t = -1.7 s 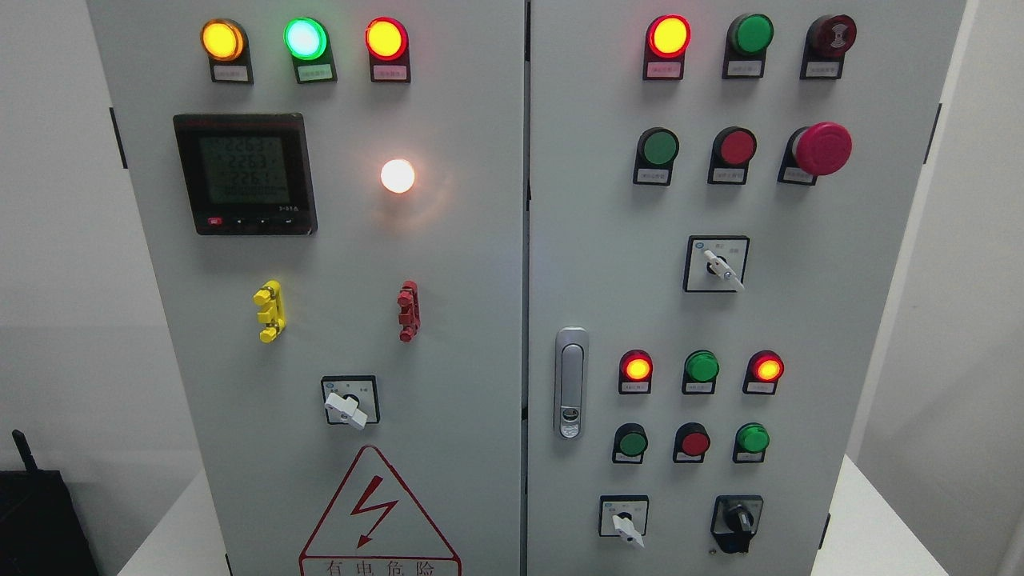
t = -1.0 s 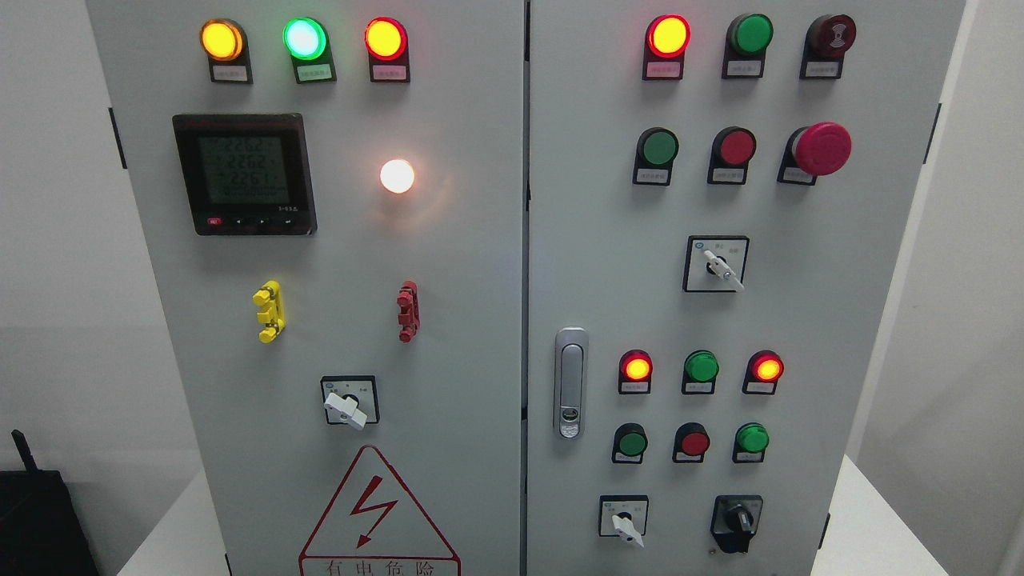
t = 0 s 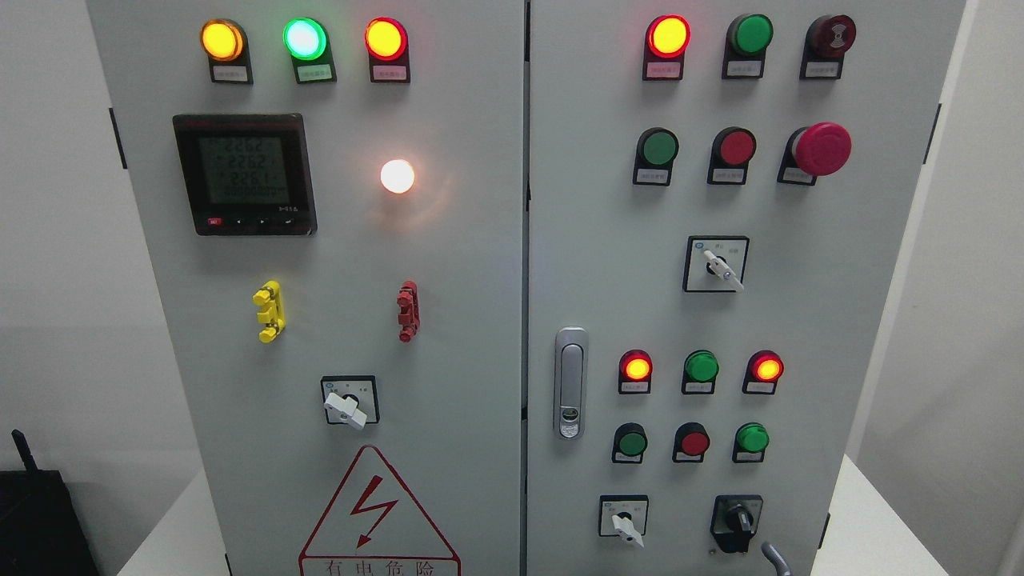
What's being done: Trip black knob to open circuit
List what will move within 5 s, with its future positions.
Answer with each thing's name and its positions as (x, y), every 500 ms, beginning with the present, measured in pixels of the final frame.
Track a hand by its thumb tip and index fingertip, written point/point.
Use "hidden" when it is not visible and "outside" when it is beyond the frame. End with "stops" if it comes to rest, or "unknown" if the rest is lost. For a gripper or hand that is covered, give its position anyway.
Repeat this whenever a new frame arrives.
robot hand: (765, 574)/(766, 546) (756, 574)/(756, 538) (749, 574)/(746, 533) (746, 574)/(745, 533) (740, 574)/(740, 535) (736, 574)/(736, 536) (733, 574)/(734, 536) (730, 574)/(732, 536) stops

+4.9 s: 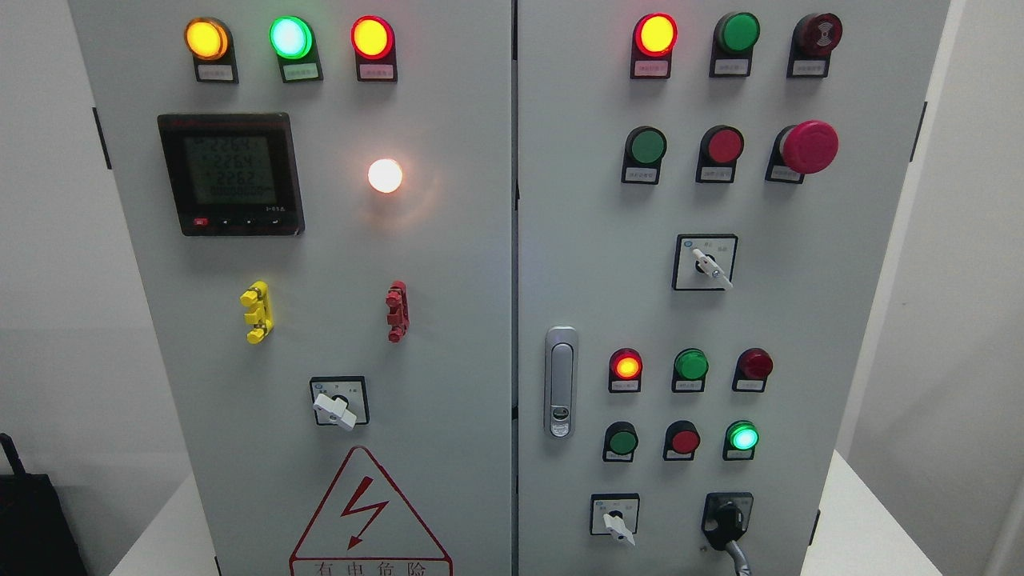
robot hand: (725, 574)/(726, 536) (723, 574)/(725, 536) (722, 574)/(725, 536) (723, 574)/(726, 536) (728, 574)/(731, 536) (735, 574)/(736, 534) (743, 574)/(743, 528) (747, 574)/(747, 533) (754, 574)/(755, 547) (769, 574)/(771, 562) outside

